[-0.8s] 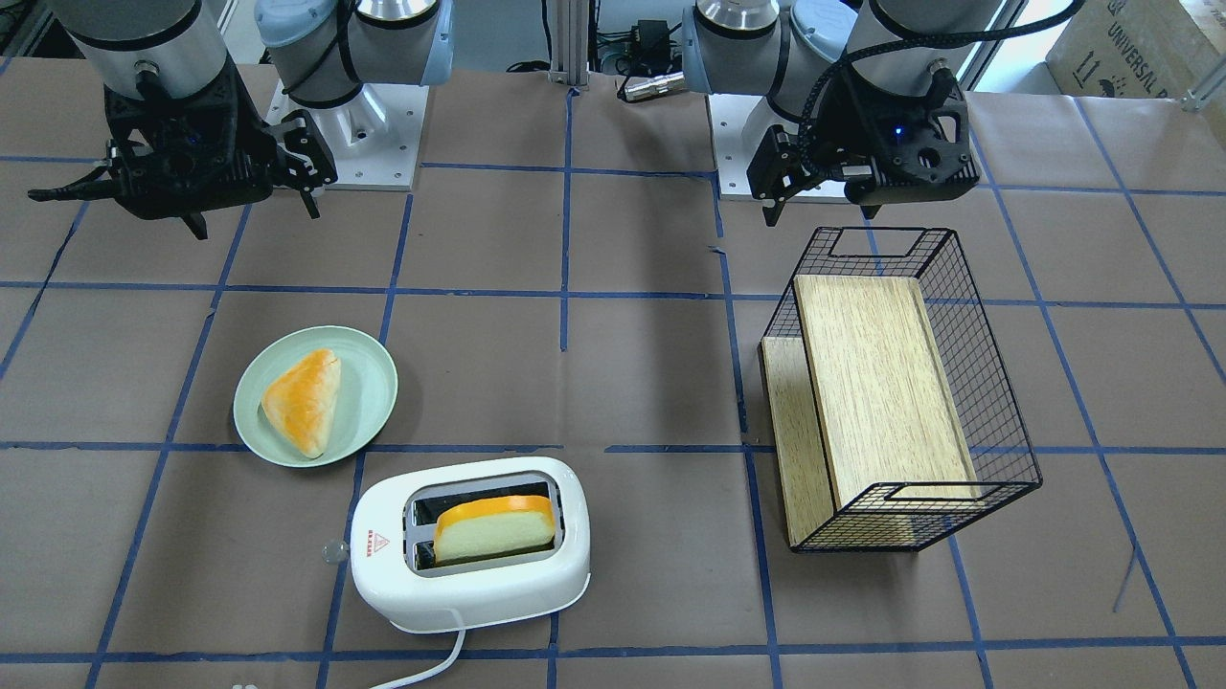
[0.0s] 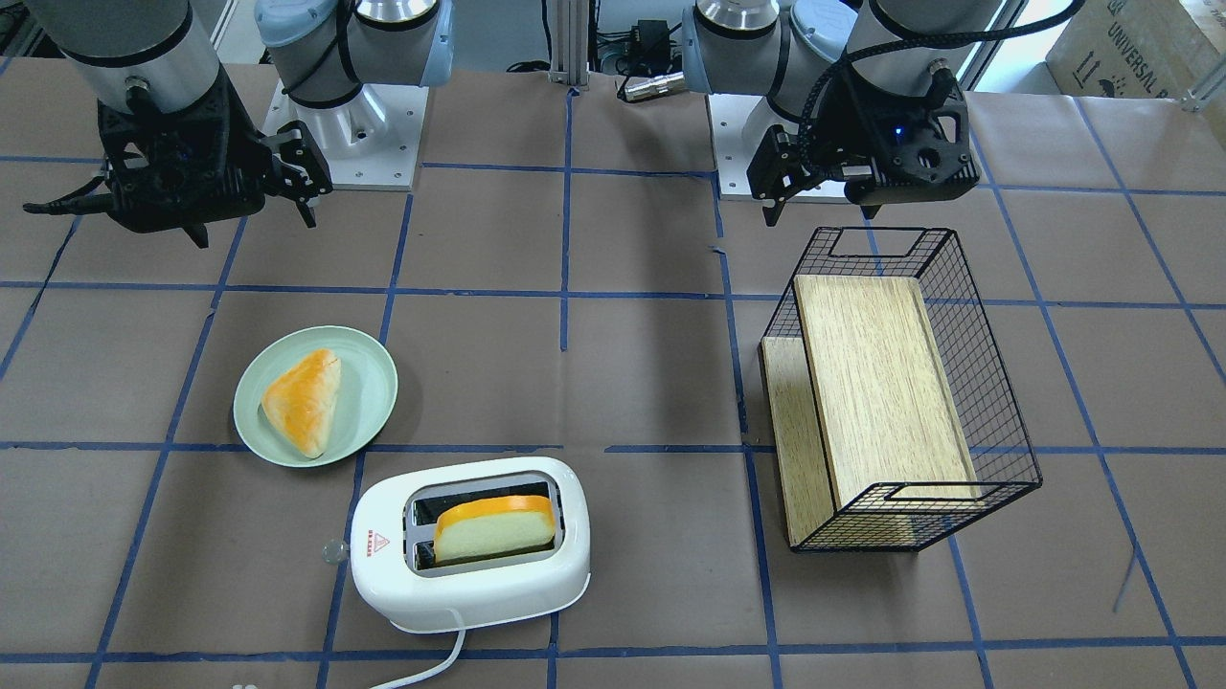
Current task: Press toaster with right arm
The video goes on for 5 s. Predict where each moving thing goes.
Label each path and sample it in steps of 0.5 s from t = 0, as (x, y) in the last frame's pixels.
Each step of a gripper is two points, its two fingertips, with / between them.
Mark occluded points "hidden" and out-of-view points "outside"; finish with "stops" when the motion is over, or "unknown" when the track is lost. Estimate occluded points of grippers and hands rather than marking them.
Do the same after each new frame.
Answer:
left gripper: (310, 226)/(203, 247) (260, 279)/(214, 290) (254, 347)/(239, 356) (279, 424)/(275, 435) (297, 475)/(293, 487) (312, 516)/(309, 528) (322, 532)/(319, 543) (331, 547)/(329, 559) (335, 561)/(333, 572) (339, 574)/(337, 586) (327, 586)/(325, 598)

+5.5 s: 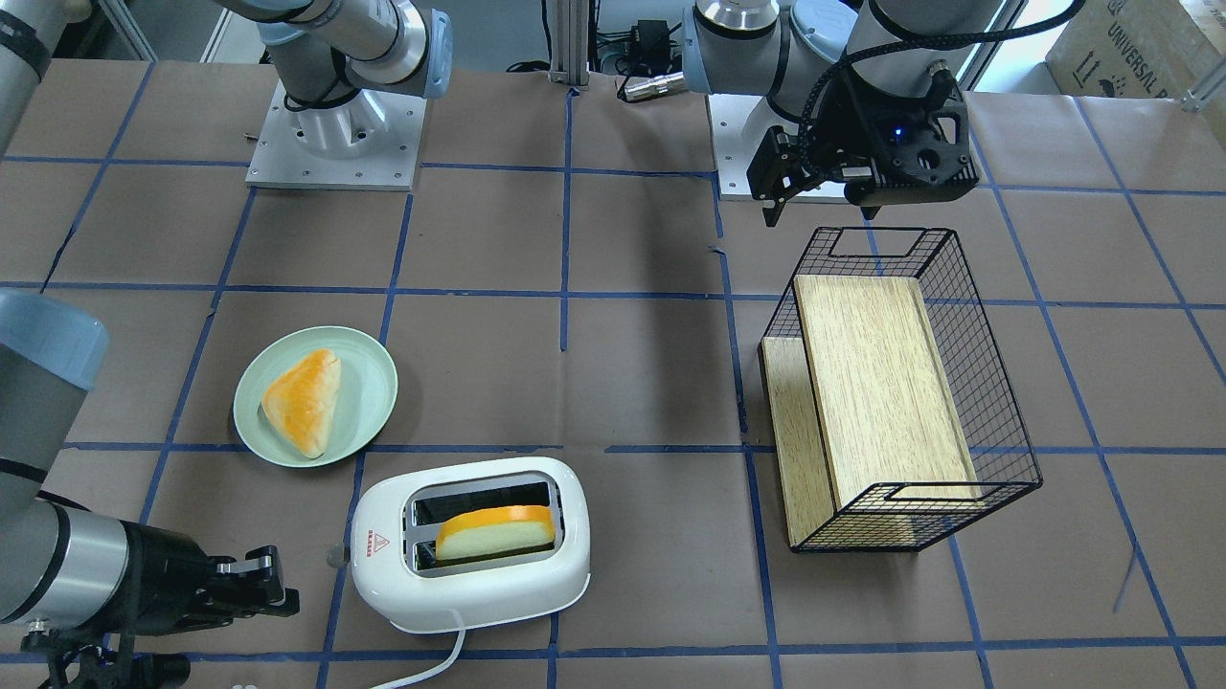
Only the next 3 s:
left gripper: (299, 595)/(295, 609) (297, 494)/(247, 514) (295, 393)/(199, 420) (296, 300)/(167, 331) (308, 243)/(195, 264) (307, 242)/(194, 257) (306, 241)/(193, 253)

